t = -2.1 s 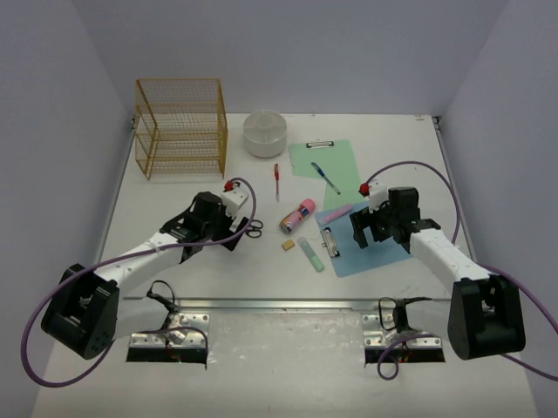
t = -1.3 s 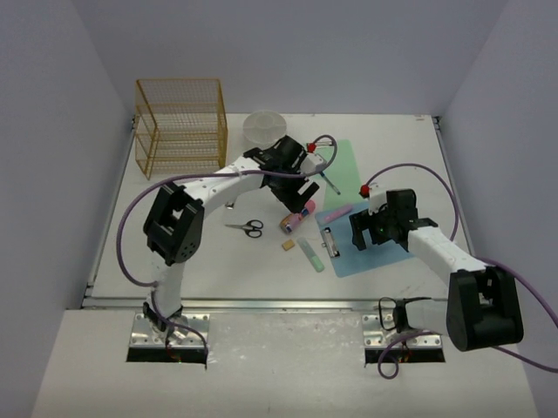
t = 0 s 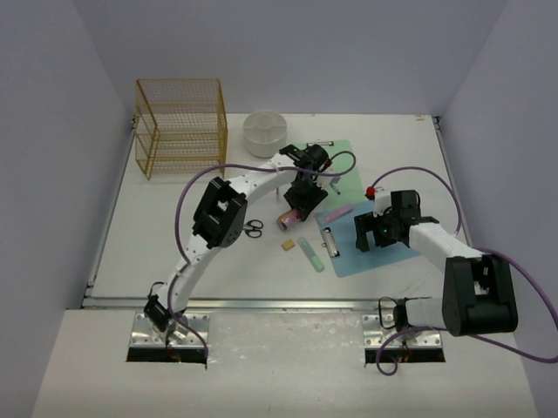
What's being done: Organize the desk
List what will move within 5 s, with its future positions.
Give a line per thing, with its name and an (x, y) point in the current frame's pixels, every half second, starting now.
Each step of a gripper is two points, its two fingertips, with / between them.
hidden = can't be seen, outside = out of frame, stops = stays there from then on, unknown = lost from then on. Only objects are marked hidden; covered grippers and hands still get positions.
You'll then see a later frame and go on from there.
pink-capped tube: (295, 214) (284, 167) (276, 122) (270, 101) (266, 109) (263, 125) hidden (263, 125) stops
robot's left gripper: (297, 211)/(303, 218) (262, 102)/(273, 109) (268, 101)/(278, 106) (267, 92)/(276, 97) (262, 99)/(272, 103) (257, 98)/(276, 106) (264, 93)/(273, 115) (249, 214)/(248, 223) (260, 209)/(258, 217) (261, 216)/(259, 222) (260, 223)/(260, 223)

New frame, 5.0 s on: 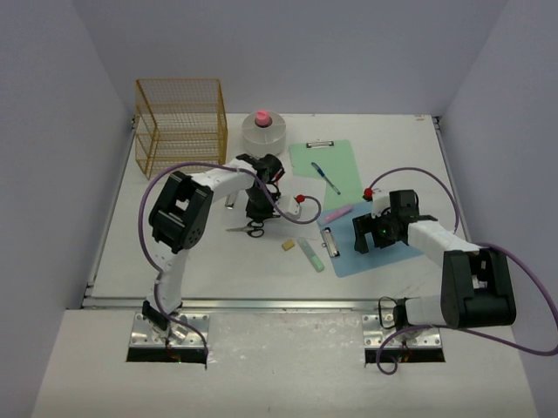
black-handled scissors: (248, 229) (257, 218) (251, 114) (254, 85) (263, 86) hidden hidden hidden hidden hidden (251, 121)
robot's left gripper: (260, 223)/(260, 223) (268, 208)/(268, 208) (241, 93)/(241, 93) (249, 73)/(249, 73) (250, 68)/(250, 68) (238, 80)/(238, 80) (241, 84)/(241, 84) (247, 88)/(247, 88) (244, 93)/(244, 93) (241, 94)/(251, 96) (236, 65)/(250, 69)

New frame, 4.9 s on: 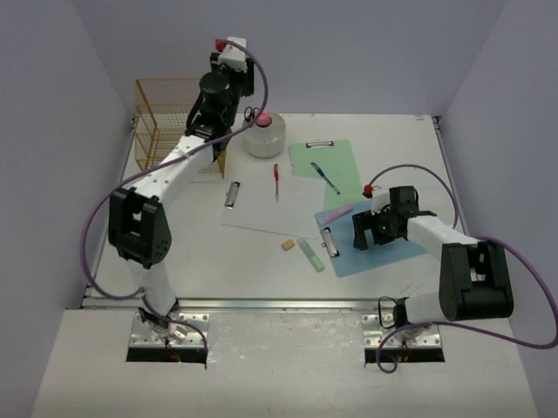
red pen: (276, 182) (276, 182) (276, 182) (272, 181) (260, 184) (252, 113) (255, 120) (255, 119) (255, 120) (254, 124) (252, 128)
robot's left gripper: (235, 63)/(249, 66) (275, 143)/(288, 148) (272, 158)/(283, 162) (275, 168)/(279, 169) (269, 169)/(271, 170) (253, 96)/(254, 97) (255, 107)/(256, 107) (255, 112)/(256, 112) (256, 101)/(258, 101) (254, 111)/(262, 113) (242, 93)/(254, 99)
robot's right gripper: (354, 245)/(378, 237) (353, 246)/(376, 240) (353, 246)/(377, 240) (354, 246)/(377, 240) (353, 246)/(377, 240) (353, 245)/(376, 240) (353, 244)/(376, 239) (353, 243)/(377, 238) (353, 242)/(377, 236) (354, 241)/(377, 235) (354, 217)/(378, 211)

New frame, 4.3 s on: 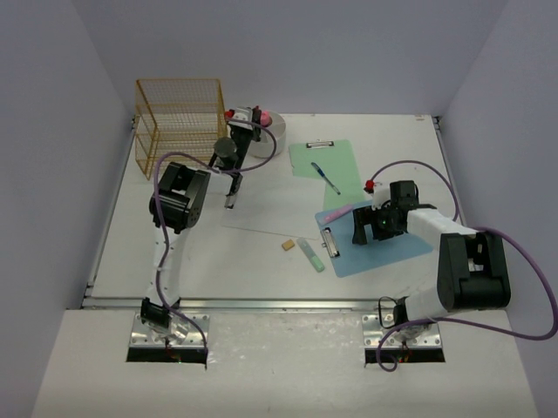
red pen: (255, 123) (253, 127) (250, 130) stops
blue pen: (325, 178) (325, 178) (325, 178) (325, 178) (325, 178) (323, 180) (309, 149) (277, 118) (260, 122) (259, 131) (260, 137)
robot's left gripper: (256, 108)/(259, 109) (249, 106)/(262, 110) (237, 101)/(248, 106) (238, 140)/(246, 144) (238, 144)/(247, 149) (233, 146)/(242, 150) (212, 141)/(237, 145) (196, 140)/(221, 142) (180, 150)/(205, 148) (181, 158)/(205, 156) (180, 159)/(204, 156)
robot's right gripper: (354, 241)/(377, 236) (355, 242)/(379, 237) (333, 182)/(353, 173) (327, 188)/(340, 181) (316, 167)/(326, 160) (313, 169)/(313, 169) (307, 157)/(307, 157) (277, 98)/(277, 98) (254, 112)/(254, 112) (248, 114)/(248, 114) (245, 125)/(248, 121)

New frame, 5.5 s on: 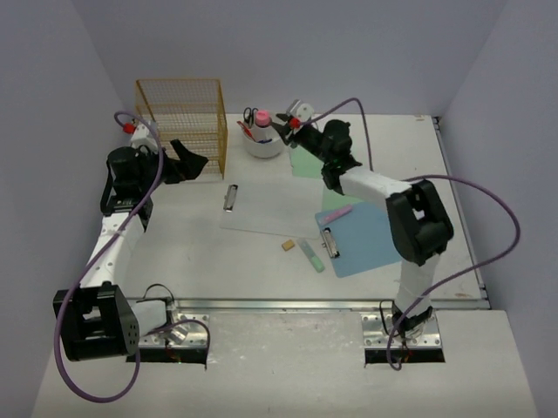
pink highlighter: (337, 213) (337, 213) (337, 213) hidden (323, 176) (324, 203) (319, 231) hidden hidden hidden hidden
robot's left gripper: (181, 161)/(205, 160) (186, 161)/(210, 168) (189, 171)/(212, 177) (190, 170)/(212, 177) (190, 170)/(212, 176) (245, 151)/(253, 179) (311, 236)/(300, 249) (330, 241)/(319, 250) (325, 244)/(322, 246) (330, 155)/(331, 159) (304, 92)/(307, 95)
robot's right gripper: (272, 121)/(276, 115) (321, 182)/(321, 172) (333, 210)/(328, 199) (336, 218)/(330, 206) (331, 216)/(330, 215) (316, 188)/(318, 186) (312, 230)/(314, 232) (311, 230)/(314, 233) (308, 227)/(317, 235) (356, 163)/(367, 183) (359, 180)/(371, 200)

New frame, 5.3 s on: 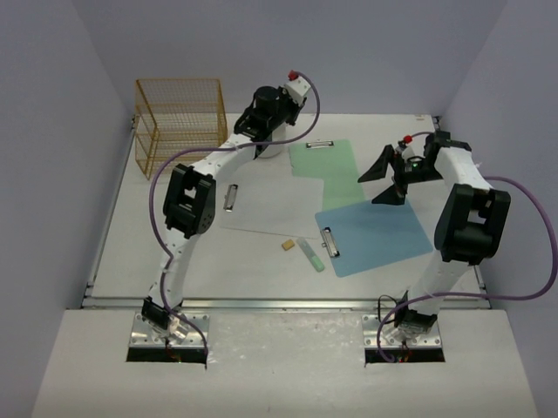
green highlighter: (310, 254) (310, 254) (310, 254) (310, 254) (311, 253) (313, 248) (303, 242) (302, 241) hidden hidden hidden
robot's left gripper: (299, 99)/(301, 101) (285, 110)/(288, 112) (276, 98)/(293, 109) (233, 105)/(257, 121) (225, 135)/(249, 149) (255, 176)/(264, 196) (303, 253)/(293, 266) (313, 252)/(310, 255) (335, 171)/(335, 175) (310, 116)/(312, 120) (294, 121)/(296, 124)
robot's right gripper: (360, 182)/(371, 201) (359, 185)/(370, 204) (332, 209)/(343, 205) (310, 242)/(317, 236) (303, 254)/(309, 249) (307, 245)/(309, 244) (299, 232)/(301, 233) (298, 238)/(300, 240) (331, 170)/(346, 183) (344, 191)/(360, 203) (345, 195)/(362, 204)

